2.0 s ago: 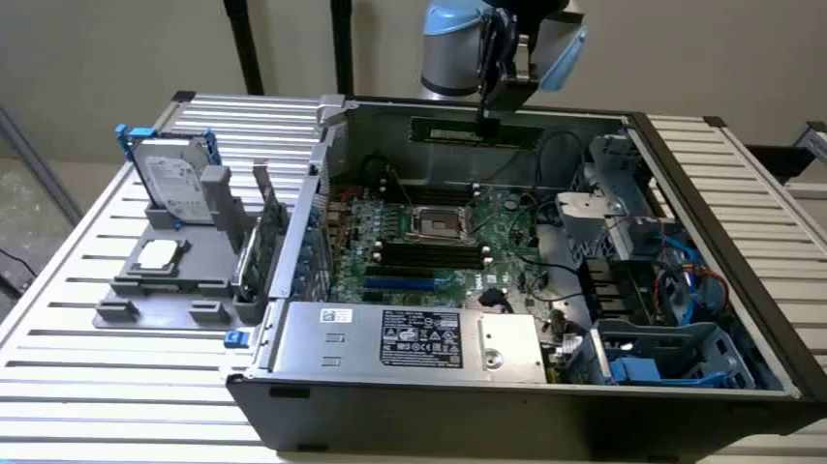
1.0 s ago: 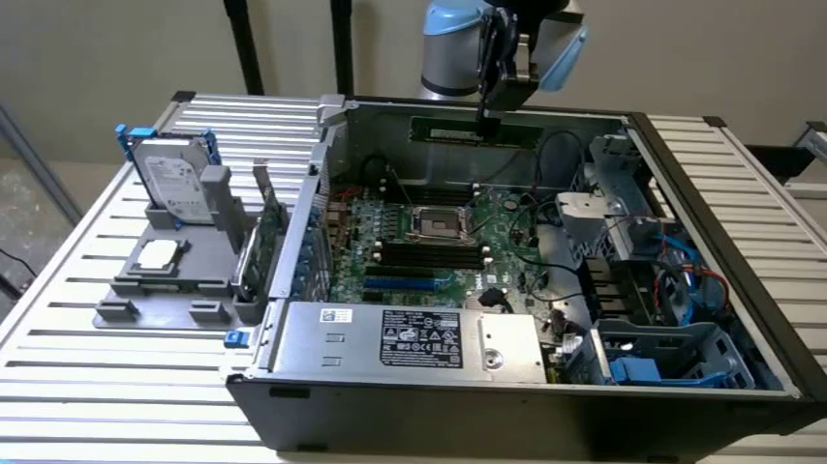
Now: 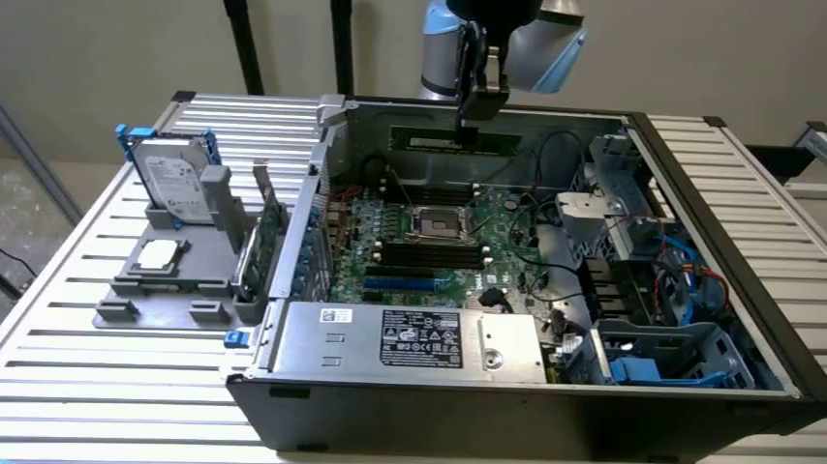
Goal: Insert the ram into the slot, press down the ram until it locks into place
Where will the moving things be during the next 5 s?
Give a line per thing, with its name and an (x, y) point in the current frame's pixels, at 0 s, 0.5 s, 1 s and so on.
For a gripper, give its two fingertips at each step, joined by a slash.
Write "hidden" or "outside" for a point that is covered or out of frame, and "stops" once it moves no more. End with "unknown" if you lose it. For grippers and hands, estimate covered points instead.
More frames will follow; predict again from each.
green RAM stick: (455, 140) (448, 144) (442, 147) (441, 151) (440, 156) (439, 162) (438, 169) (437, 176) (437, 183) (438, 189) (439, 195)
gripper: (462, 140)/(462, 142) (453, 144)/(454, 145) (449, 146)/(449, 147) (448, 151)/(448, 152) (447, 157)/(447, 159) (446, 164)/(447, 166) (445, 171)/(446, 172) (445, 177)/(445, 179) (444, 183)/(445, 185) (445, 189)/(446, 191) (446, 195)/(446, 196)

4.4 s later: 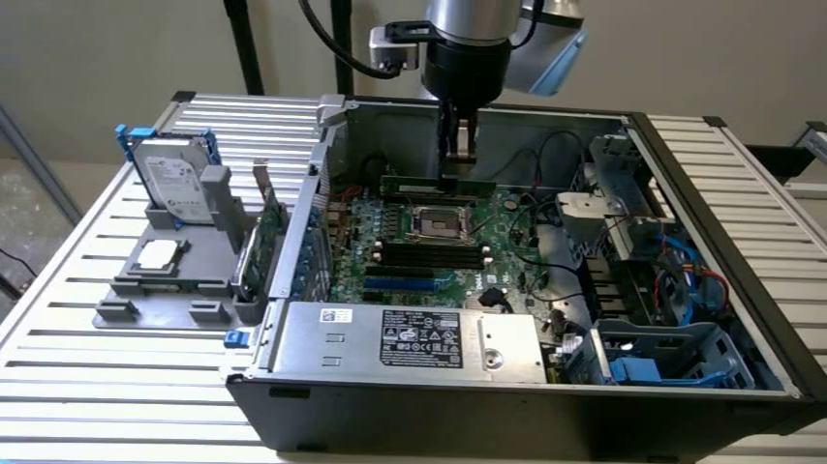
green RAM stick: (438, 188) (438, 193) (439, 199) (439, 204) (439, 210) (439, 216) (439, 222) (439, 228) (438, 234) stops
gripper: (445, 188)/(445, 190) (446, 194)/(446, 196) (447, 198)/(447, 200) (447, 204)/(447, 206) (447, 210)/(447, 212) (446, 217)/(446, 218) (446, 222)/(446, 224) (445, 228)/(445, 230) (445, 234)/(445, 236) (444, 240)/(444, 242) (443, 245)/(443, 246)

